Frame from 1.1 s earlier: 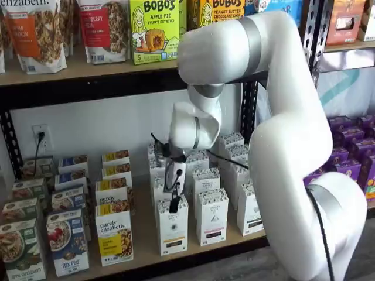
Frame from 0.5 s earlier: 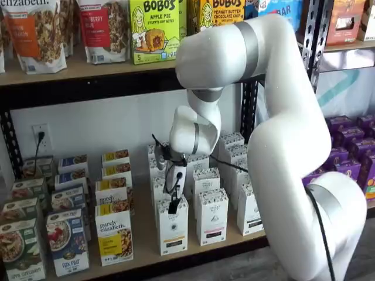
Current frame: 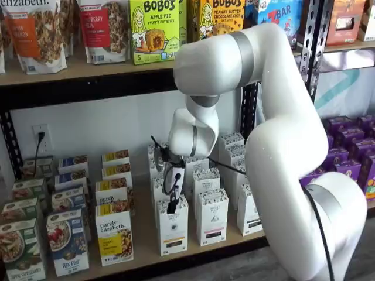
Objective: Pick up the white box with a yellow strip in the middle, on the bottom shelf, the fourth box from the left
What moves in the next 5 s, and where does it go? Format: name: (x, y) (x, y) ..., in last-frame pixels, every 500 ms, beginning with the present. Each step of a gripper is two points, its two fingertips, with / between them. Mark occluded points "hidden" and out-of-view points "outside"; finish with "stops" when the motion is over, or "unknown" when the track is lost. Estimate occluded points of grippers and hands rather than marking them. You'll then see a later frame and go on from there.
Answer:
white box with yellow strip: (173, 226) (173, 226) (173, 226) (173, 226) (173, 226) (173, 226) (173, 226) (173, 226) (174, 229) (174, 233) (178, 240)
gripper: (171, 211)/(166, 192) (174, 211)/(169, 193) (174, 213)/(169, 195) (174, 216)/(169, 199) (174, 218)/(170, 201) (175, 217)/(171, 203) (176, 218)/(171, 204) (175, 216)/(173, 206) (175, 218)/(172, 208) (177, 222)/(174, 211) (181, 228)/(178, 217)

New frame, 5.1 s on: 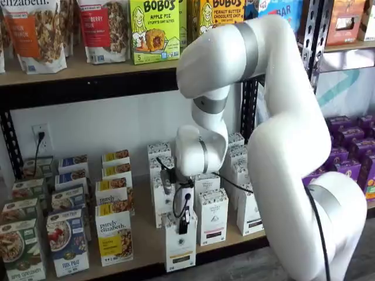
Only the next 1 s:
white box with yellow strip: (179, 241) (184, 243) (187, 244)
gripper: (183, 229)/(179, 218) (188, 231)/(184, 219) (191, 228)/(187, 215)

